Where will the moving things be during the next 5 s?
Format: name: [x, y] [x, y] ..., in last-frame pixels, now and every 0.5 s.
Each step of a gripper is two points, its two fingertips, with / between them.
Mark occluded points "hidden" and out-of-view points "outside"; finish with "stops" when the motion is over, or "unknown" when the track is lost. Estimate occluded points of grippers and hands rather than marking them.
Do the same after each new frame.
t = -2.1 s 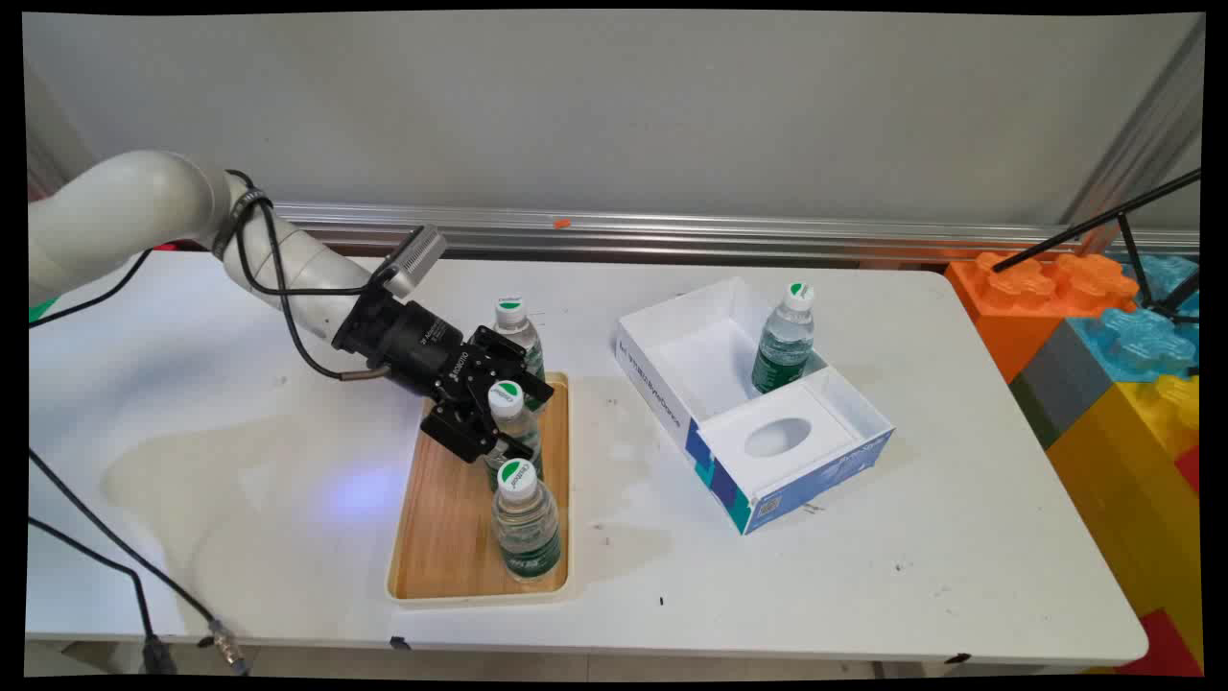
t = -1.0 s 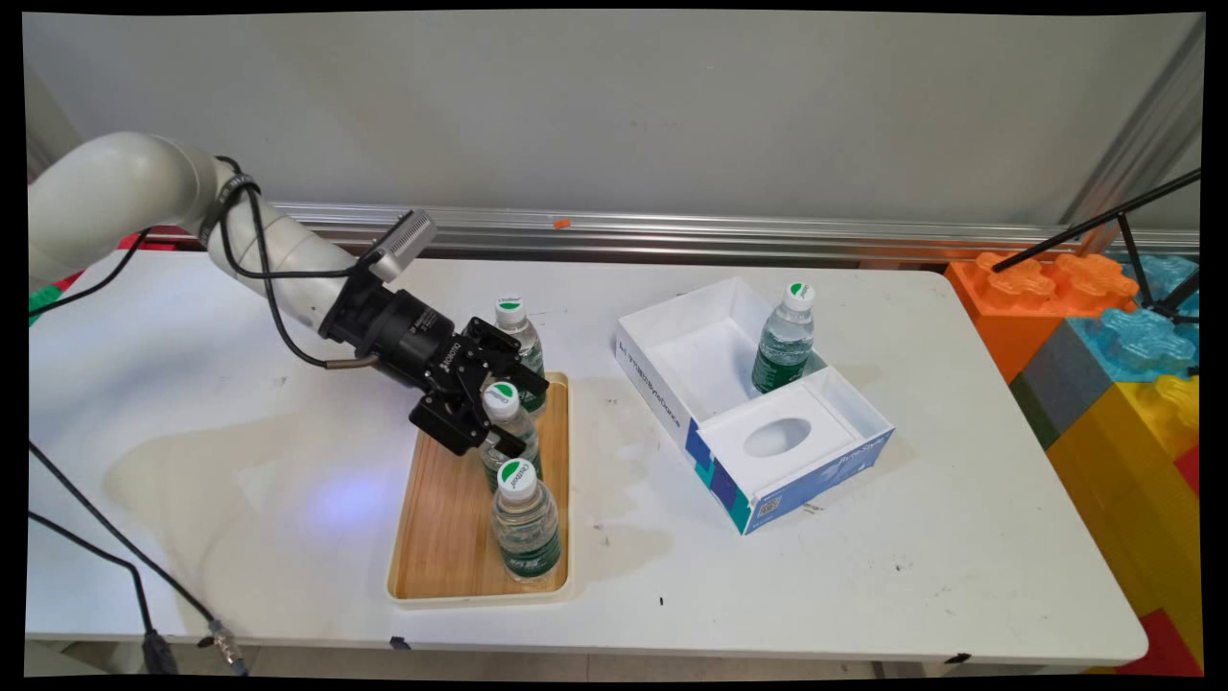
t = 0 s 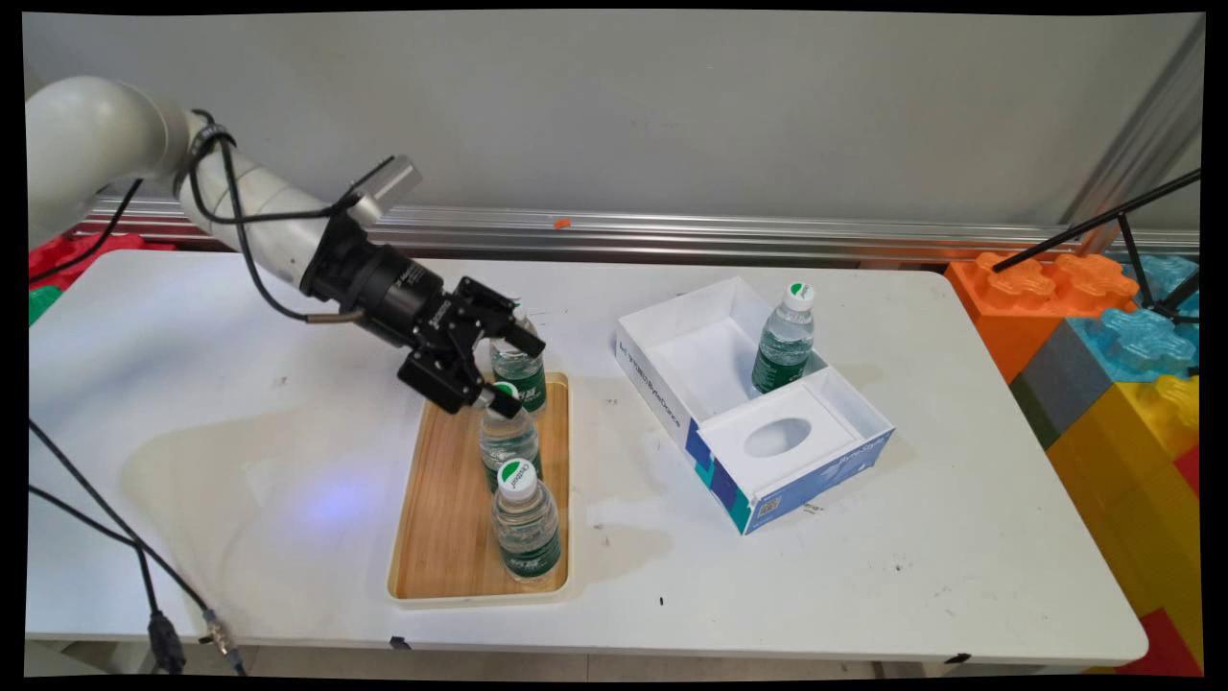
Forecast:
black robot gripper: [518, 411]/[541, 349] [554, 369]/[570, 312] [603, 340]/[611, 287] [652, 330]/[654, 279] [696, 335]/[693, 285] [726, 345]/[719, 295] [745, 353]/[737, 304] [762, 354]/[751, 307] [776, 353]/[765, 307] [790, 353]/[777, 307] [801, 355]/[787, 309]

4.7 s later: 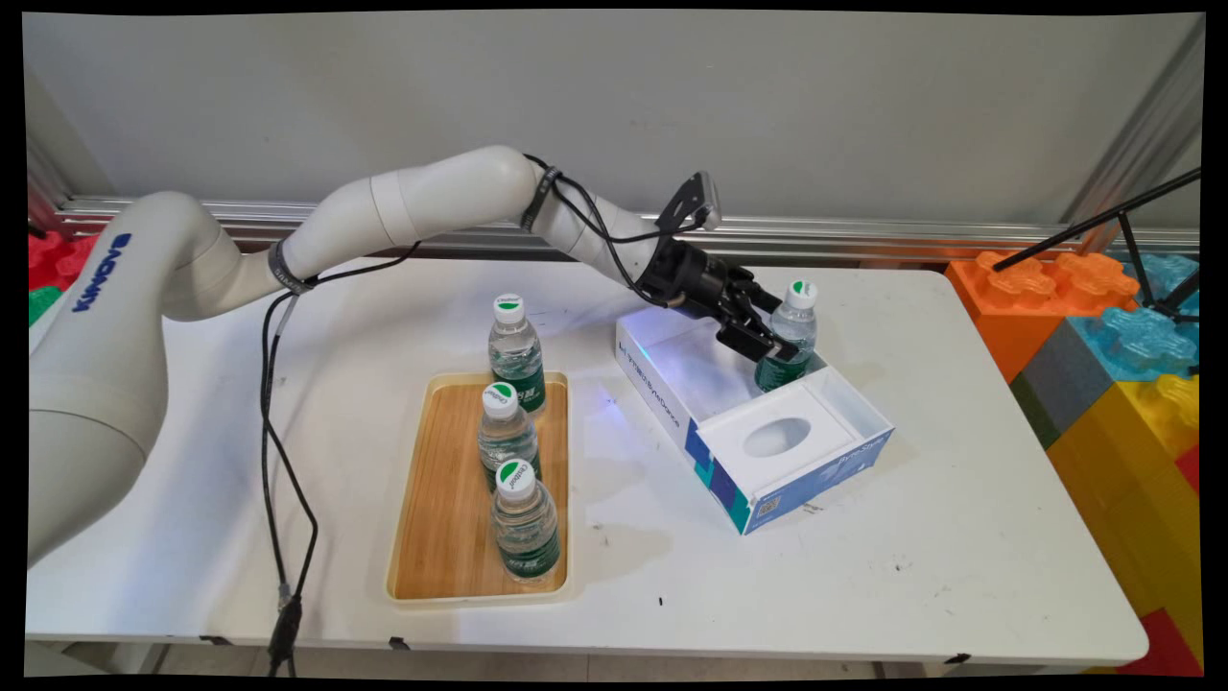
water bottle with green label: [787, 344] [790, 345] [792, 340] [791, 337] [788, 330] [773, 311] [744, 282] [712, 253] [679, 234] [634, 229] [589, 244]
black robot gripper: [796, 353]/[783, 307] [805, 357]/[790, 311] [813, 353]/[799, 318] [813, 350]/[800, 319] [810, 342]/[797, 312] [798, 320]/[785, 291] [768, 290]/[758, 261] [733, 261]/[726, 232] [698, 242]/[693, 213] [653, 236]/[651, 208] [606, 251]/[606, 222]

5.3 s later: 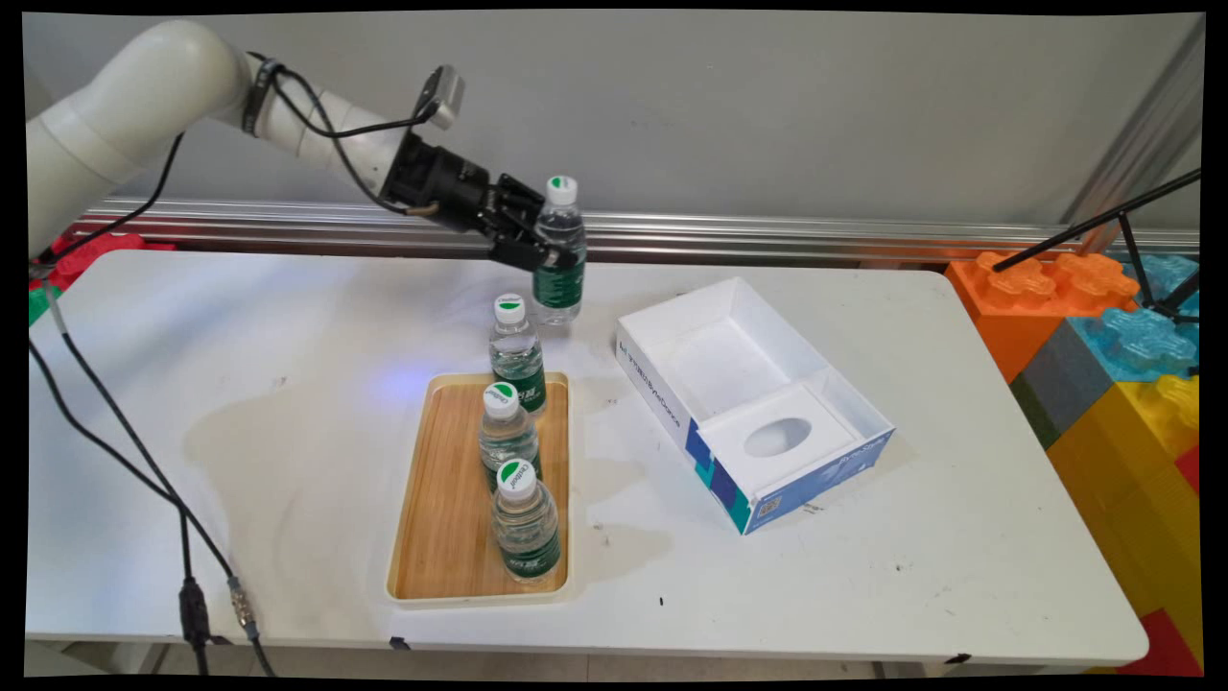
water bottle with green label: [558, 255] [522, 266] [500, 273] [478, 273] [456, 284] [433, 298] [419, 317] [416, 336] [420, 348] [429, 362] [437, 379]
black robot gripper: [574, 261]/[576, 232] [534, 274]/[538, 243] [513, 281]/[517, 250] [492, 279]/[496, 248] [470, 291]/[473, 258] [448, 306]/[450, 272] [434, 325]/[436, 289] [430, 345]/[433, 308] [433, 359]/[436, 322] [441, 372]/[443, 336] [449, 390]/[451, 353]

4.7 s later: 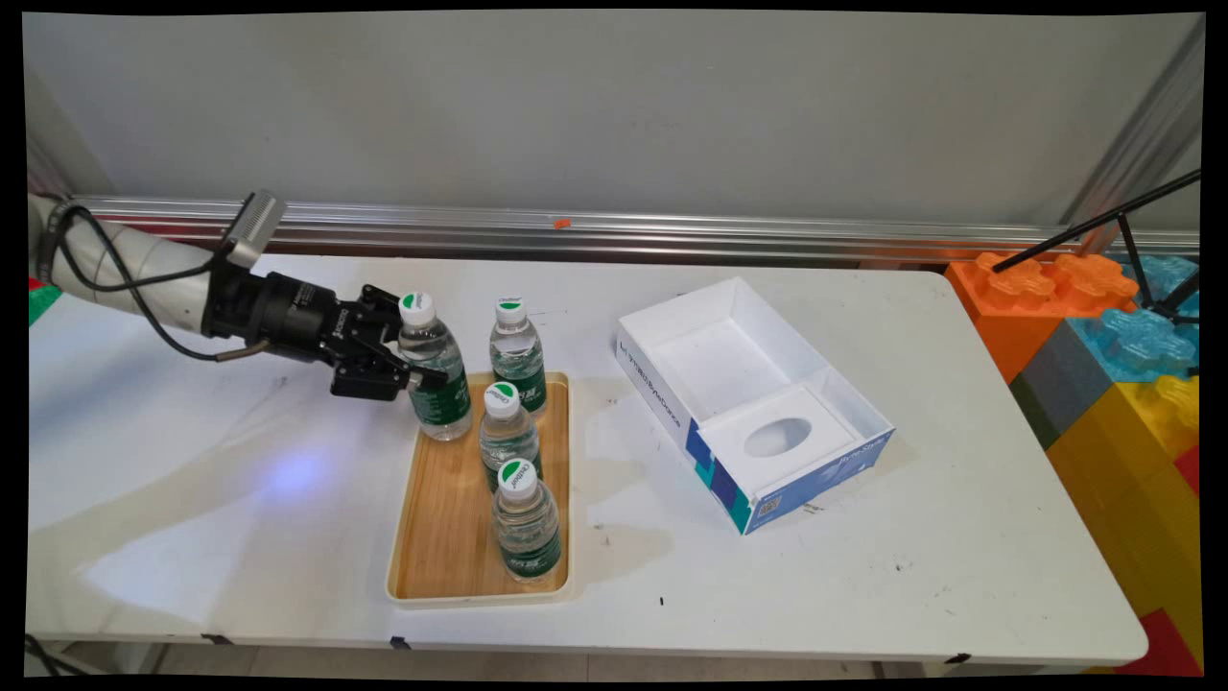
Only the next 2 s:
water bottle with green label: [434, 370] [441, 387] [444, 397] [447, 406] [440, 409]
black robot gripper: [445, 380]/[447, 344] [452, 398]/[454, 362] [456, 408]/[457, 372] [458, 418]/[458, 381] [449, 429]/[460, 370]

